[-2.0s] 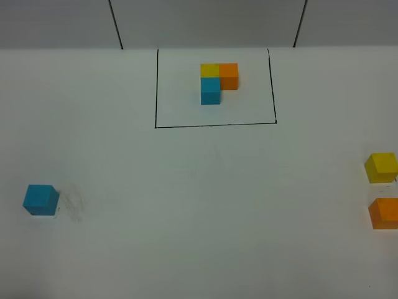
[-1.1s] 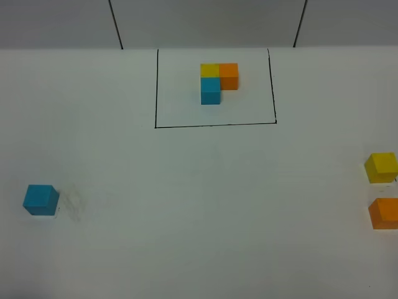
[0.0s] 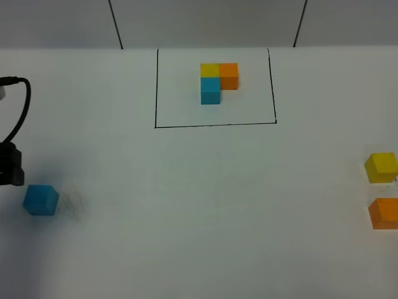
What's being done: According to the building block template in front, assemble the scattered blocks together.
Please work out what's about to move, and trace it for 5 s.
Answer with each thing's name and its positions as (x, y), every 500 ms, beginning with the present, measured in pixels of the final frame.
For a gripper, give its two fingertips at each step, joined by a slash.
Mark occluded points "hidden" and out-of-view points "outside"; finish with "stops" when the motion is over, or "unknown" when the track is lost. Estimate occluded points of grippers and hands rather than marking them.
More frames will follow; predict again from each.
blue cube: (41, 200) (41, 200) (41, 200) (96, 183) hidden hidden hidden (216, 212) stops
left gripper: (17, 182)/(0, 182) (41, 187)/(0, 188) (57, 201)/(17, 202) (106, 187)/(83, 180) (155, 193)/(145, 178) (205, 214)/(203, 194) (217, 222)/(217, 201) (217, 221)/(217, 184) (200, 178)/(203, 128) outside outside

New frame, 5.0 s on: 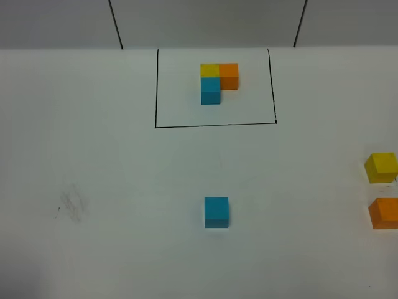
right gripper: outside outside outside outside outside outside outside (384, 142)/(397, 142) (374, 156)/(397, 155) (364, 170)/(397, 168) (369, 167)/(397, 165)

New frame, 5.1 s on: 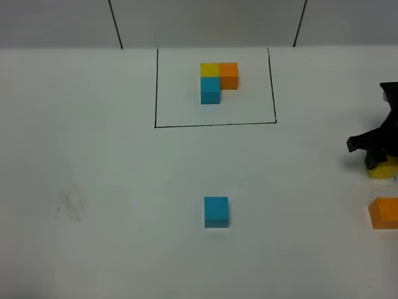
yellow cube: (382, 163) (290, 125) (235, 149) (222, 175) (220, 184) (220, 187) (218, 188) stops
right gripper: (370, 166)/(397, 164) (277, 126)/(305, 126) (221, 151)/(250, 151) (208, 177)/(236, 176) (206, 187)/(233, 186) (207, 190)/(233, 189) (204, 192)/(231, 190) (199, 189)/(233, 186) (197, 156)/(256, 146) (255, 86)/(302, 73) outside

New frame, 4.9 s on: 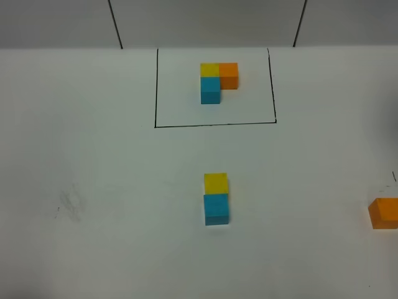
orange cube: (386, 213) (386, 213) (386, 213) (386, 213) (386, 213) (349, 197) (294, 173) (254, 174) (245, 181) (242, 185) (240, 187)
right gripper: outside outside (386, 189)/(397, 189) (372, 204)/(397, 204) (367, 217)/(397, 215) (340, 205)/(357, 196) (291, 185)/(297, 166) (254, 186)/(254, 165) (245, 193)/(246, 172) (242, 197)/(243, 175) (239, 199)/(241, 177)

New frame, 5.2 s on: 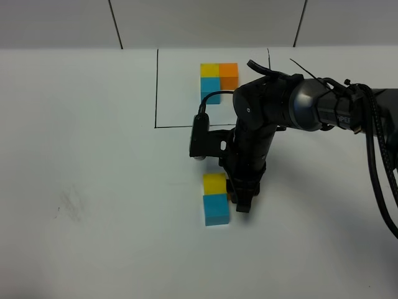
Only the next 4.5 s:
blue cube: (216, 209) (210, 212) (211, 211) (213, 216) (215, 219) stops
yellow cube: (215, 188) (212, 190) (213, 189) (215, 193) (218, 196) stops
orange cube: (239, 187) (235, 191) (236, 190) (239, 194) (241, 197) hidden hidden (243, 193) stops
right gripper: (238, 199)/(240, 178) (235, 204)/(236, 182) (236, 202)/(237, 180) (239, 207)/(240, 185) (240, 215)/(243, 184) outside outside outside outside outside

